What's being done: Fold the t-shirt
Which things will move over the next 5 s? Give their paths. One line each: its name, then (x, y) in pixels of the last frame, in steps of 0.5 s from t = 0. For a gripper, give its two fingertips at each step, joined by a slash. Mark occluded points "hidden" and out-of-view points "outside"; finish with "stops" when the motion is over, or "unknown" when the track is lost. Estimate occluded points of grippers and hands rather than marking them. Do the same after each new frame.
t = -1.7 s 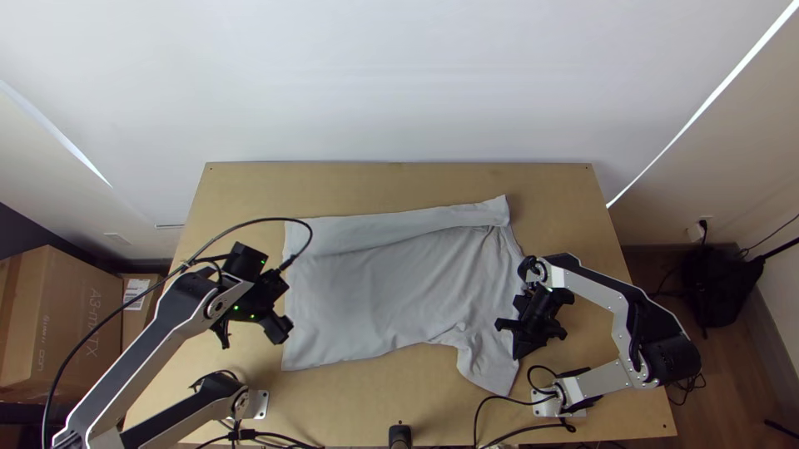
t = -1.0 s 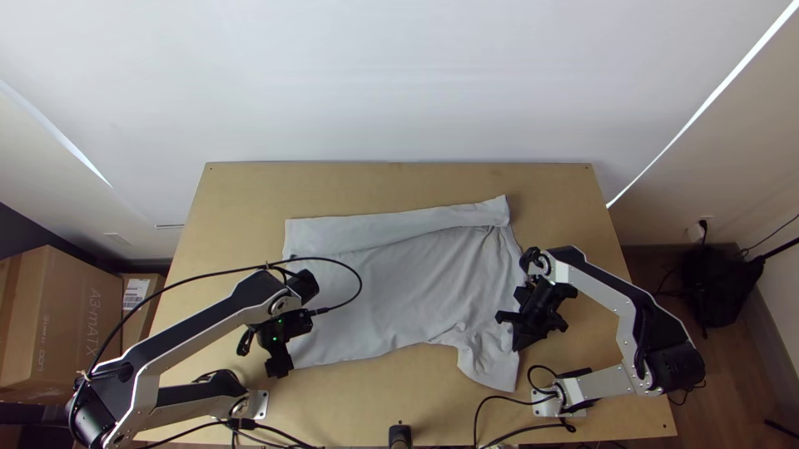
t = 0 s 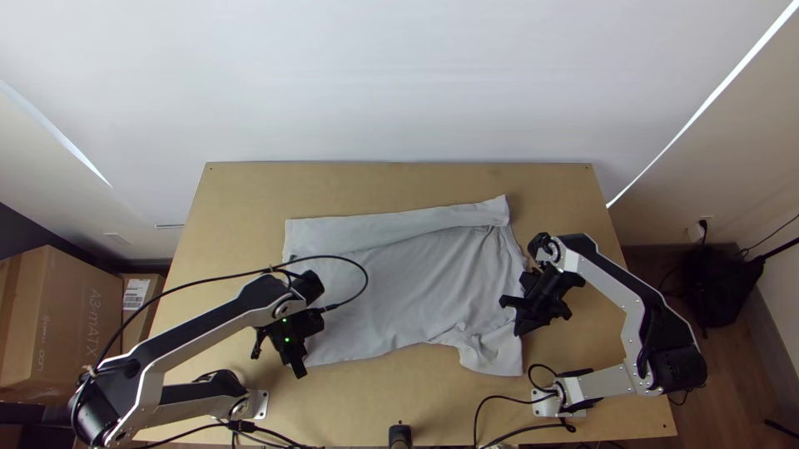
light gray t-shirt: (407, 287) (405, 279) (404, 270) (403, 262) (402, 255) (401, 247) stops
robot's left gripper: (291, 350)/(304, 380) (290, 343)/(290, 343) (287, 317)/(287, 317) (279, 283)/(279, 283) (270, 228)/(294, 243) (274, 220)/(295, 230) (278, 221)/(301, 231) (267, 235)/(289, 239) (259, 253)/(279, 251) (277, 256)/(298, 253) (305, 249)/(329, 252)
robot's right gripper: (498, 332)/(531, 337) (504, 315)/(536, 322) (508, 286)/(540, 293) (506, 247)/(537, 253) (495, 219)/(525, 225) (485, 200)/(512, 209) (480, 205)/(506, 214) (495, 192)/(523, 203) (524, 164)/(550, 183) (540, 169)/(564, 188) (546, 173)/(570, 194)

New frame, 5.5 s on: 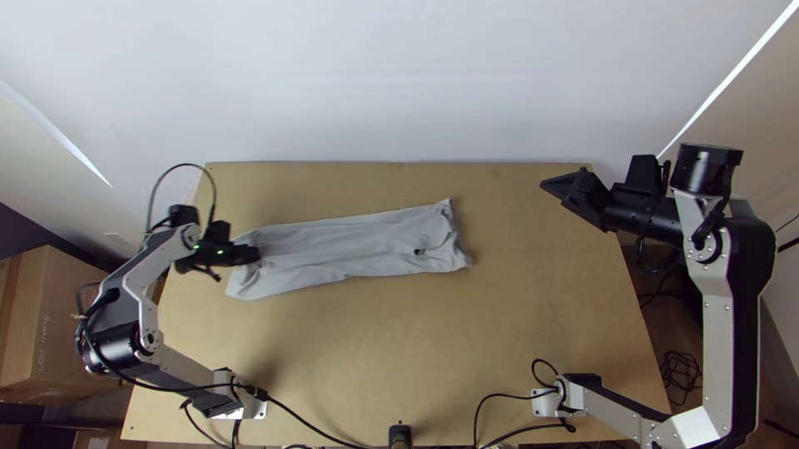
light gray t-shirt: (351, 248) (321, 248) (343, 243) (364, 245) (377, 246) (377, 246) (377, 246) (402, 233) (428, 220) (463, 210) (514, 206)
robot's left gripper: (248, 260)/(273, 257) (210, 244)/(235, 242) (283, 218)/(310, 226) (350, 216)/(378, 229) (425, 212)/(451, 232) (361, 148)/(393, 161) (226, 110)/(269, 114) (116, 138)/(169, 132) (119, 154)/(171, 147) (127, 157)/(177, 150) (139, 155)/(186, 149)
robot's right gripper: (538, 180)/(561, 200) (530, 180)/(554, 199) (531, 179)/(554, 198) (534, 189)/(557, 209) (511, 222)/(536, 237) (460, 229)/(487, 237) (418, 218)/(444, 225) (389, 218)/(414, 223) (405, 211)/(429, 219) (511, 186)/(529, 205) (595, 192)/(608, 217)

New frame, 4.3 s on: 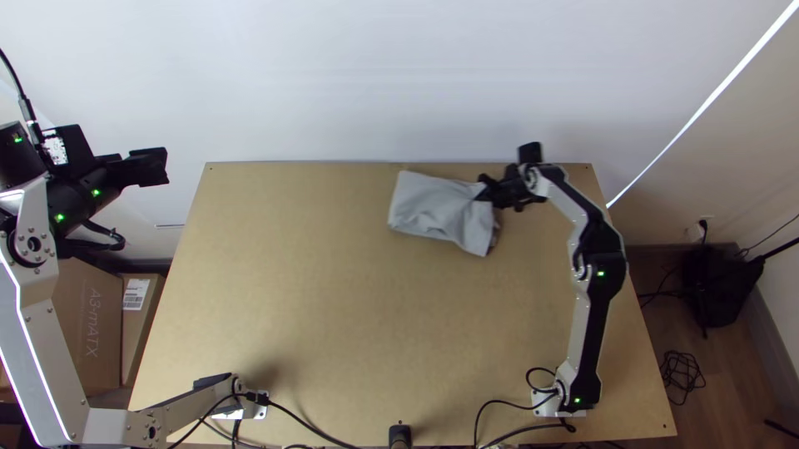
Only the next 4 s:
light gray t-shirt: (443, 212) (494, 207) (544, 203) (554, 202) stops
robot's left gripper: (124, 157)/(175, 150) (134, 155)/(182, 149) (146, 155)/(192, 150) (125, 135)/(175, 131) (115, 169)/(170, 166) (178, 223)/(221, 221) (220, 256)/(257, 257) (235, 270)/(271, 276) (230, 270)/(267, 275)
robot's right gripper: (466, 191)/(487, 206) (568, 191)/(583, 214) (639, 158)/(660, 181) (762, 50)/outside outside (672, 232)/(725, 242) (589, 254)/(629, 258) (521, 275)/(555, 271) (521, 275)/(555, 270)

